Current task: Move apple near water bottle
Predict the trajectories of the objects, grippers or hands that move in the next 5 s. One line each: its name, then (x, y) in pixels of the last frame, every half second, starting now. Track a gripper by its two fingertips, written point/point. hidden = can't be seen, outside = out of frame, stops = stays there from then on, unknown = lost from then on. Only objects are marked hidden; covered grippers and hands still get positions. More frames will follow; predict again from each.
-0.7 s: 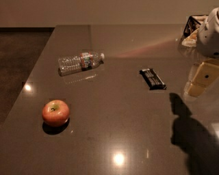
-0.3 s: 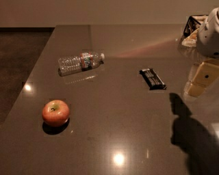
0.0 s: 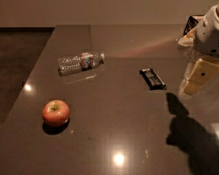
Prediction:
red apple: (56, 113) (56, 113) (56, 113) (56, 113) (56, 113) (57, 111) (58, 109) (66, 100) (81, 83) (92, 72) (96, 69)
robot gripper: (184, 96)/(179, 42) (159, 104)/(154, 46) (116, 125)/(113, 62) (92, 133)/(91, 81) (68, 141)/(69, 99) (64, 134)/(66, 99) (60, 126)/(63, 98) (63, 114)/(67, 92) (77, 95)/(83, 77) (86, 82)/(94, 67) (89, 78)/(99, 64)

